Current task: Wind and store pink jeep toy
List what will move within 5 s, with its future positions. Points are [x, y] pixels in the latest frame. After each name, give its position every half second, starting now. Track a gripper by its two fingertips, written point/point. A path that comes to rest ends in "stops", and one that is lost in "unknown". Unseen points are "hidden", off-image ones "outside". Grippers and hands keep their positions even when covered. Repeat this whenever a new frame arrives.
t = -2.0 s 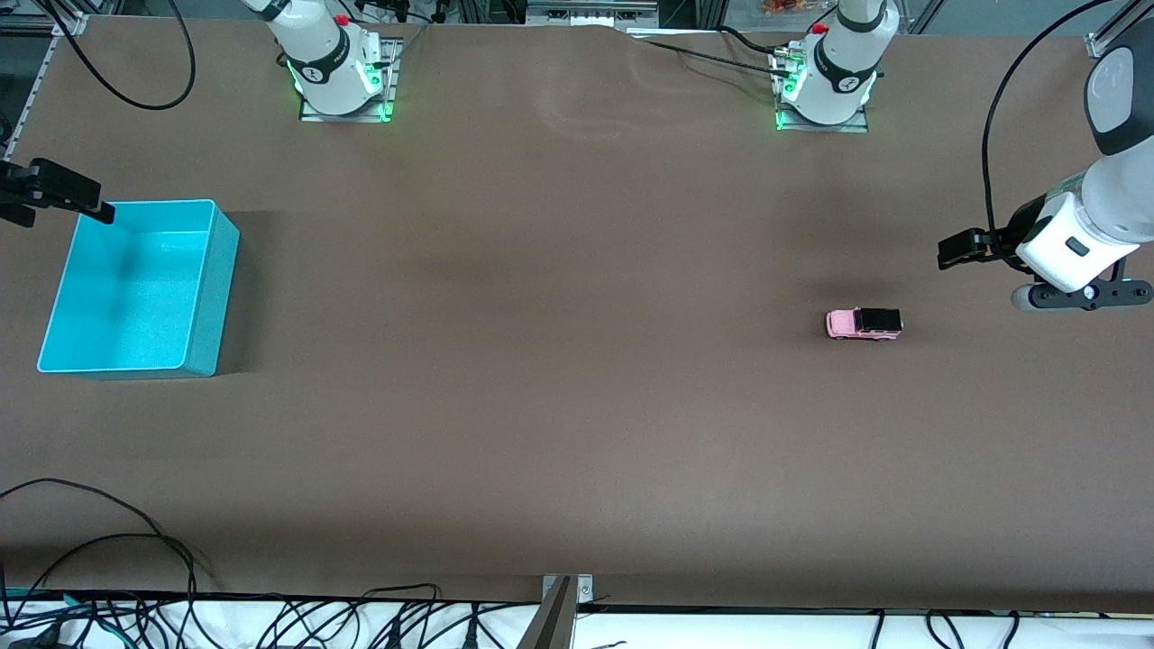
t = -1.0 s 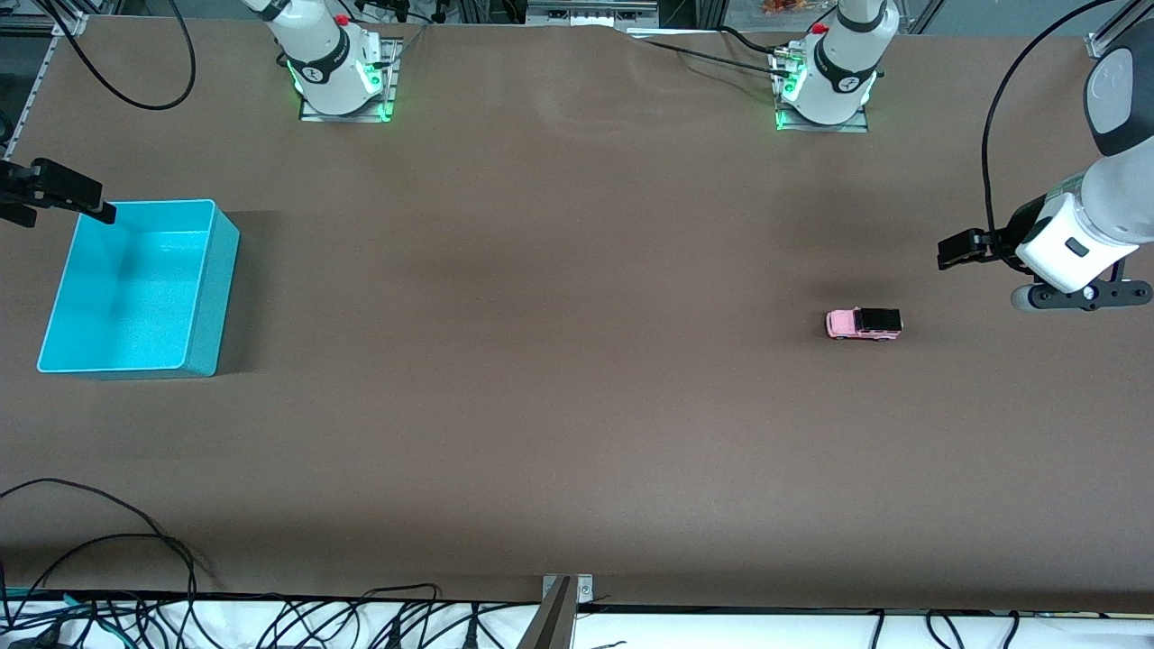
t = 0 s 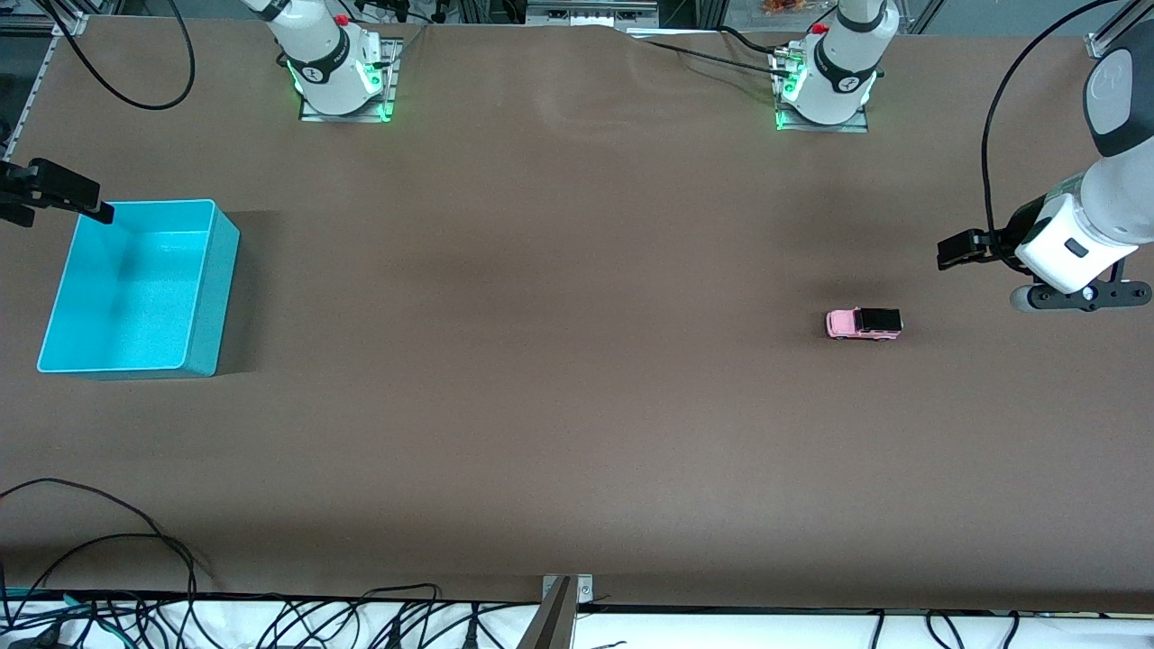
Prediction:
robot's left gripper: [943, 262]/[1007, 260] [942, 262]/[1007, 260] [942, 262]/[1007, 260] [942, 262]/[1007, 260] [942, 262]/[1007, 260] [943, 265]/[1007, 259] [935, 295]/[981, 258] [925, 351]/[933, 298] [907, 348]/[905, 298] [891, 342]/[885, 296] [877, 343]/[872, 298]

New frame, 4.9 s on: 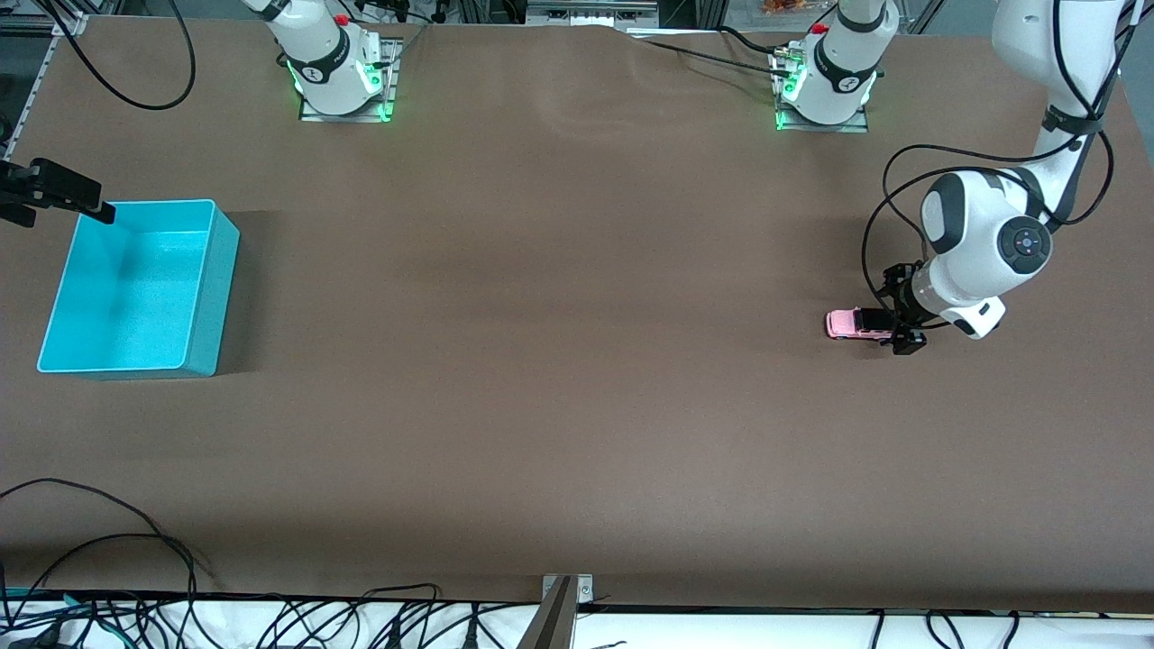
pink toy jeep: [864, 323] [864, 324] [856, 330] [811, 328] [779, 321] [790, 323] [815, 327] [844, 330] [889, 333] [903, 334] [882, 332]
robot's left gripper: [883, 343]/[877, 298] [868, 336]/[865, 309] [864, 346]/[861, 322] [808, 338]/[806, 313] [783, 332]/[780, 308] [788, 334]/[785, 310] [820, 340]/[818, 316] [849, 343]/[847, 319] [900, 345]/[897, 322] [908, 348]/[905, 318] [932, 370]/[929, 322]

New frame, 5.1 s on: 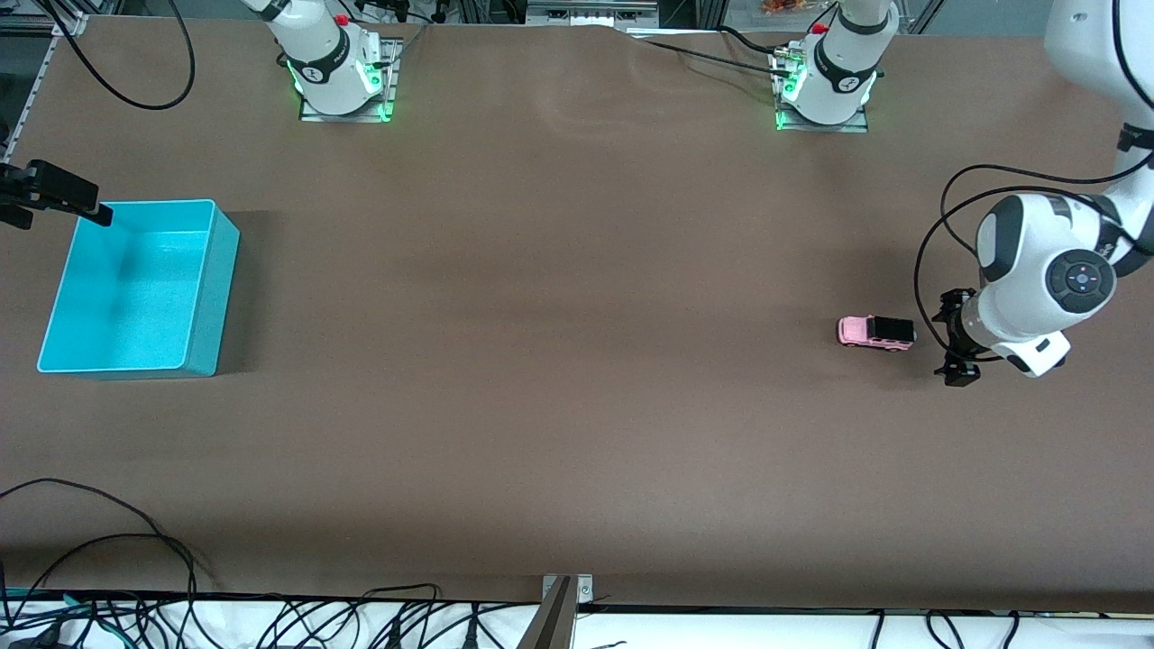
pink toy jeep: [876, 332] [819, 326] [725, 316] [606, 302] [478, 285] [360, 270] [279, 259] [265, 258] stops
robot's left gripper: [938, 372]/[936, 323] [968, 374]/[983, 322] [1005, 361]/[1046, 318] [1025, 350]/[1087, 326] [1013, 340]/[1085, 332] [1005, 330]/[1078, 325] stops

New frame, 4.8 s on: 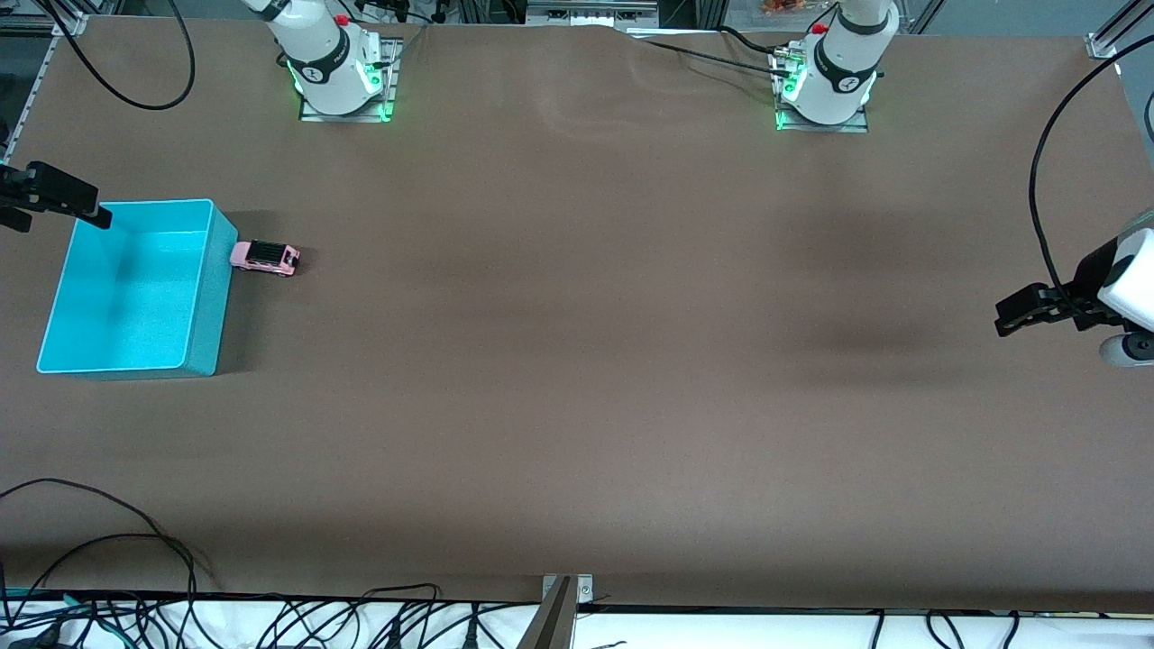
robot's right gripper: [32, 224]/[105, 221] [32, 224]/[105, 221] [32, 224]/[105, 221] [32, 224]/[105, 221] [31, 226]/[104, 223] [60, 236]/[129, 234] [106, 254]/[172, 254] [175, 277]/[234, 279] [221, 272]/[273, 274] [244, 246]/[291, 250] [251, 230]/[294, 246]

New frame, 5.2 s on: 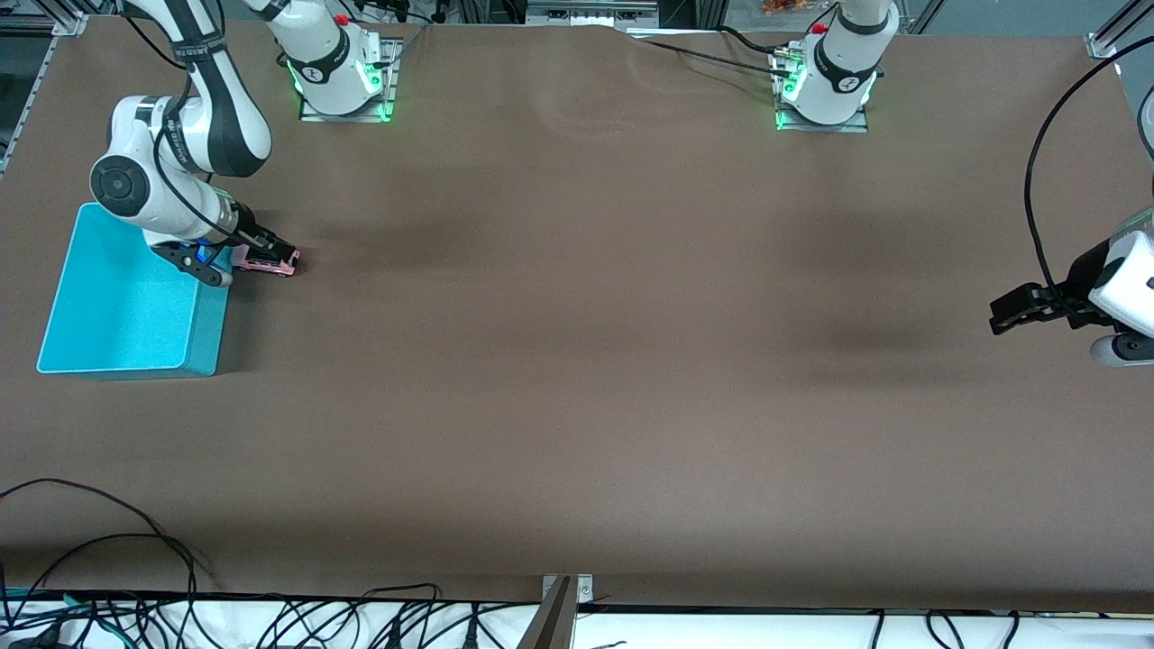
pink toy jeep: [265, 258] [265, 258] [265, 258] [265, 258] [264, 255] [261, 258] [260, 269] [255, 280] [211, 280] [159, 264] [137, 254]
robot's right gripper: [246, 225]/[286, 250] [246, 228]/[272, 267] [251, 229]/[266, 269] [262, 231]/[271, 271] [262, 235]/[269, 271] [264, 244]/[267, 267] [262, 256]/[266, 279] [256, 268]/[263, 290] [200, 264]/[220, 281] [143, 246]/[167, 258] [123, 236]/[149, 247]

